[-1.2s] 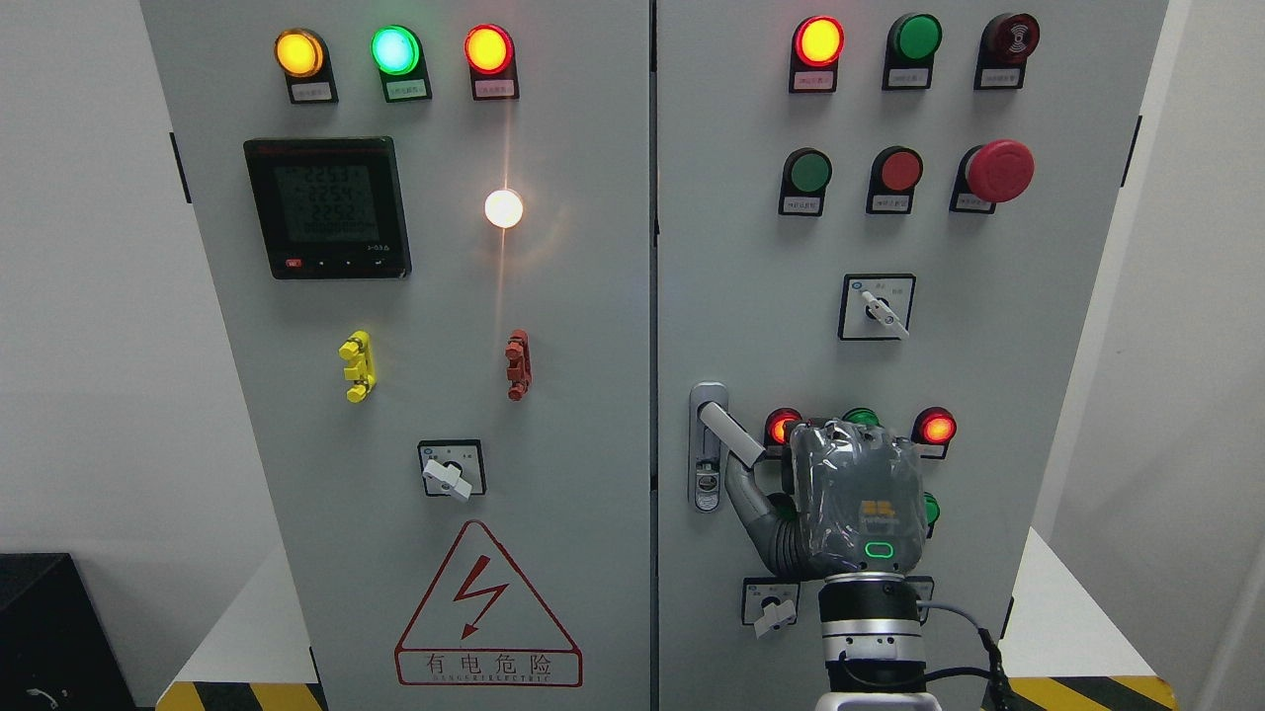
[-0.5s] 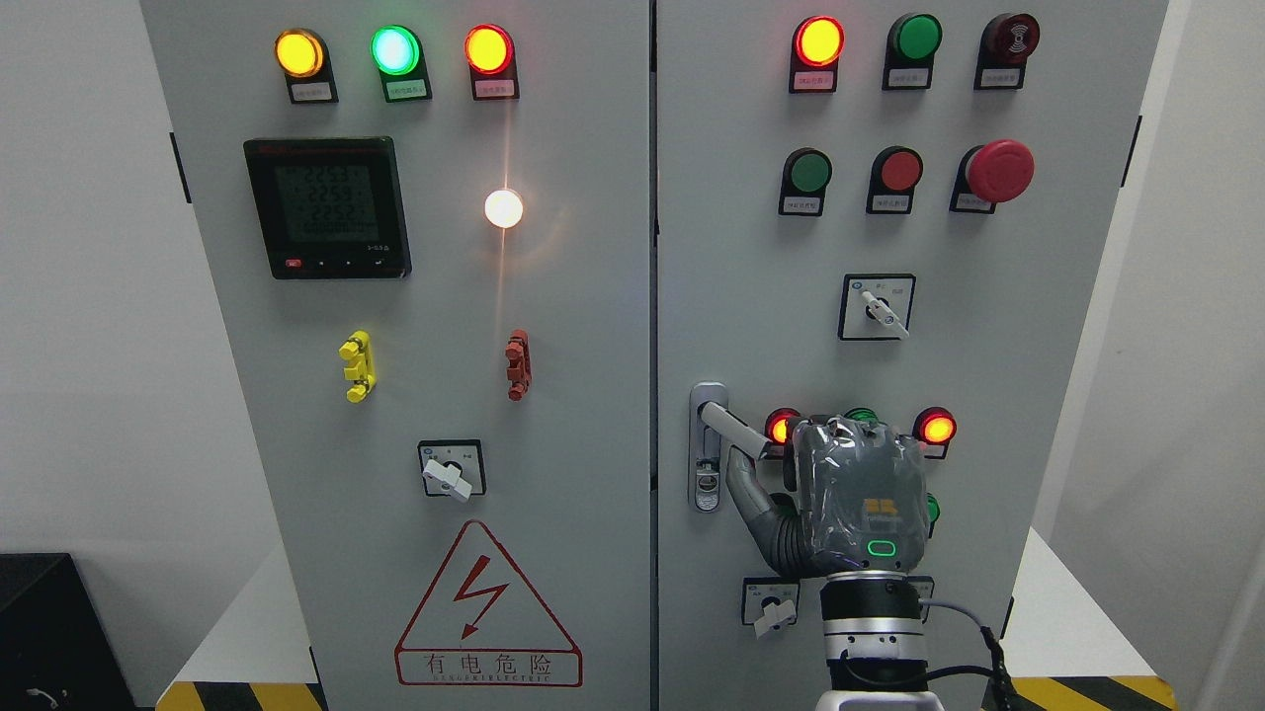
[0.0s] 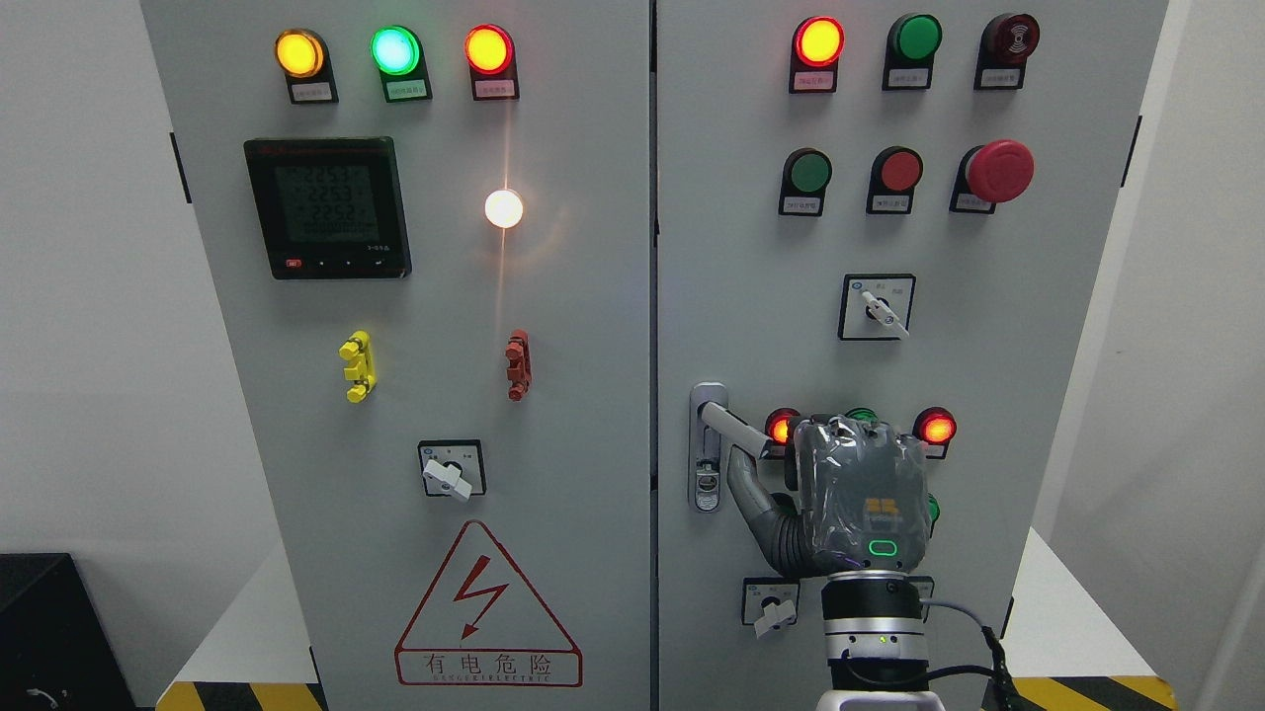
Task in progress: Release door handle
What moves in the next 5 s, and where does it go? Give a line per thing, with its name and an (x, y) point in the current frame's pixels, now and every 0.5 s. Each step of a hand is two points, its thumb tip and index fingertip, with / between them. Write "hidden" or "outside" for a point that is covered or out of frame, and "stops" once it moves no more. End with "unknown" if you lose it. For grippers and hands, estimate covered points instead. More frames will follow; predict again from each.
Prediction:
grey five-fingered robot hand: (739, 448)/(769, 446) (741, 446)/(771, 444) (741, 443)/(774, 443) (742, 440)/(776, 440) (743, 440)/(777, 438) (744, 438)/(779, 436) (745, 437)/(780, 435) (745, 436)/(782, 434) (745, 436)/(783, 434) (749, 444)/(796, 431) (753, 468)/(806, 444)

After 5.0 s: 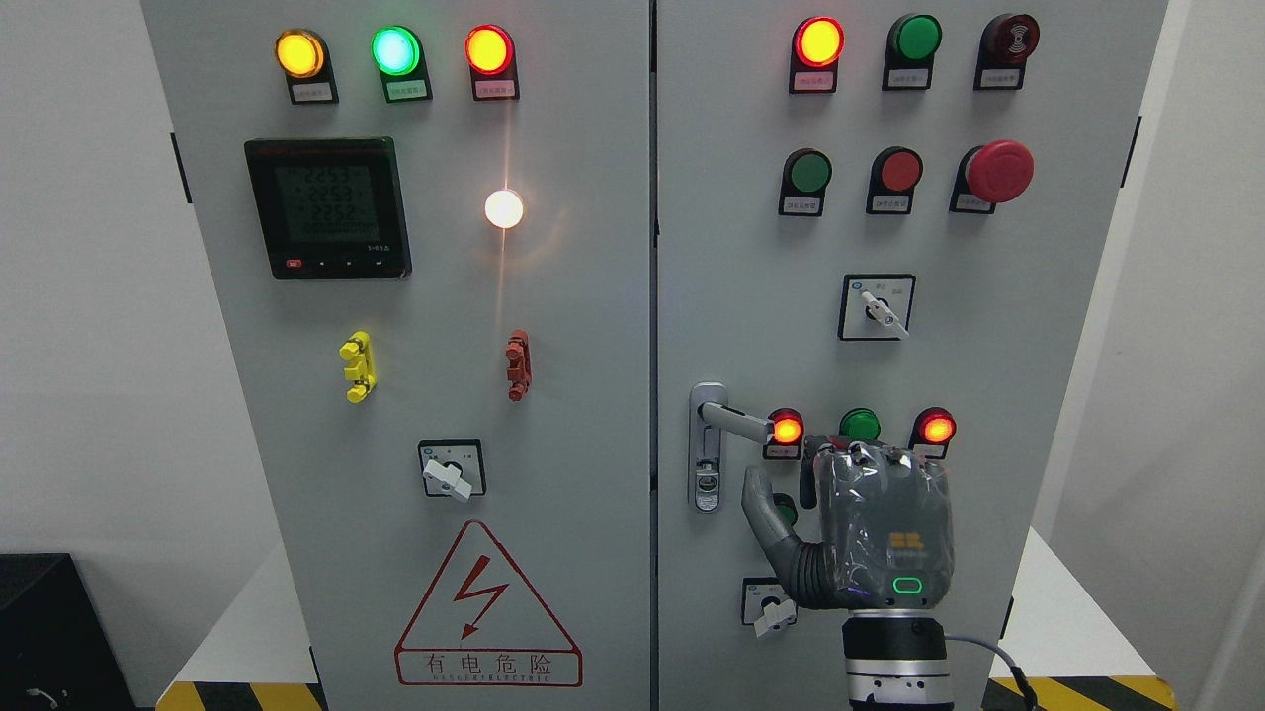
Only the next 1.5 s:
grey five-fingered robot hand: (753, 468)/(806, 444) (773, 509)/(820, 489) (820, 525)/(862, 474) (874, 533)/(913, 445)

